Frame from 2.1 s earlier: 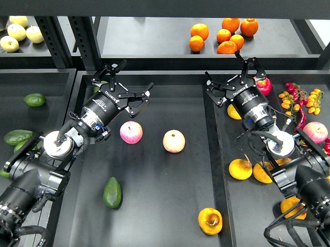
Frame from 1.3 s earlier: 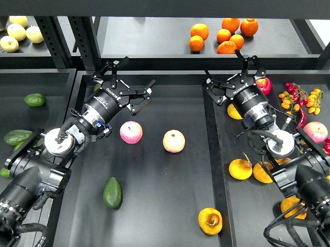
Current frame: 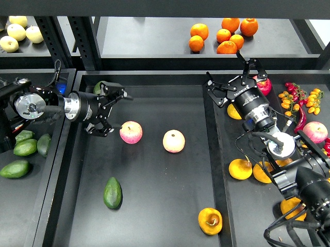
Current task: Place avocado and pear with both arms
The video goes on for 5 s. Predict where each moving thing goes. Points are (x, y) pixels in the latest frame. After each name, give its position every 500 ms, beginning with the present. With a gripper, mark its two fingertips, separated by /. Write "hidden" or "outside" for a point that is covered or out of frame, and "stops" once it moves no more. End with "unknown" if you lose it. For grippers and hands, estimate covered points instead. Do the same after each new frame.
dark green avocado: (112, 193) (112, 193) (112, 193) (112, 193) (112, 193) (112, 193) (112, 193) (111, 193) (110, 191) (83, 153) (32, 145)
left gripper: (133, 98)/(122, 127) (124, 119)/(105, 141) (114, 142)/(91, 157) (110, 168)/(85, 177) (114, 175)/(90, 183) (119, 181)/(95, 190) (121, 188)/(98, 197) (120, 189)/(100, 197) (118, 185)/(100, 193) (91, 145)/(74, 154) (40, 135)/(23, 148)
right gripper: (207, 72)/(237, 52) (208, 73)/(238, 54) (209, 75)/(239, 56) (209, 76)/(238, 56) (209, 76)/(239, 57) (209, 77)/(239, 58) (209, 77)/(239, 58) (209, 78)/(239, 59) (209, 79)/(239, 60) stops

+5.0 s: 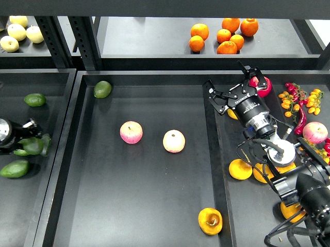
dark green avocado: (32, 145) (6, 156) (1, 162) hidden hidden (1, 186) (4, 189) (4, 186) (4, 187) (4, 187) hidden
left gripper: (40, 135)/(23, 148) (14, 146)/(0, 157) (5, 151)/(0, 163) outside outside (6, 177)/(0, 189) (10, 177)/(0, 191) (29, 138)/(17, 165) (59, 97)/(64, 126) (87, 71)/(104, 98) (103, 68)/(127, 89)

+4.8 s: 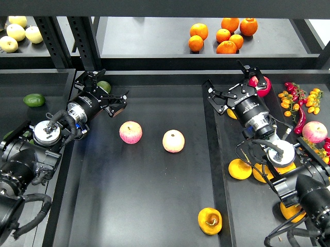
left gripper: (105, 70)/(128, 92) (99, 65)/(125, 83) (92, 56)/(120, 71) (91, 55)/(120, 70) (92, 55)/(120, 70) (92, 55)/(120, 69) (92, 55)/(120, 70) (92, 56)/(120, 71) stops
right gripper: (209, 80)/(238, 61) (209, 80)/(237, 61) (195, 80)/(222, 57) (211, 81)/(223, 47) (216, 109)/(228, 118) (216, 142)/(233, 166) (214, 175)/(235, 198) (209, 198)/(232, 222) (206, 214)/(229, 238) (205, 213)/(226, 235) (203, 212)/(223, 232)

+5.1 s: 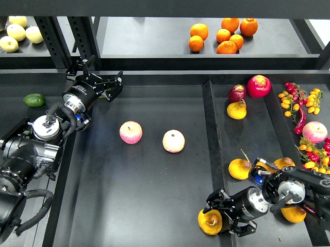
yellow pear: (210, 221) (207, 213) (205, 201) (228, 165) (259, 193) (261, 209) (260, 216) stops
left gripper: (94, 56)/(122, 72) (95, 57)/(122, 72) (95, 57)/(122, 72) (96, 56)/(123, 72) (96, 56)/(124, 72) (96, 56)/(123, 72) (96, 57)/(123, 72) (96, 57)/(123, 72) (94, 55)/(122, 70) (89, 49)/(119, 63) (88, 47)/(118, 60)
right gripper: (203, 212)/(223, 232) (204, 209)/(212, 221) (202, 197)/(209, 208) (228, 160)/(233, 173) (257, 187)/(262, 200) (259, 202)/(264, 216) (258, 210)/(263, 223) (258, 198)/(263, 215) (254, 150)/(261, 170) (232, 106)/(249, 77) (224, 94)/(250, 71)

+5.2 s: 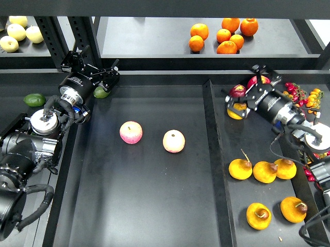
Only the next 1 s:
right gripper: (222, 90)/(251, 68) (220, 66)/(247, 45) (223, 56)/(252, 36)

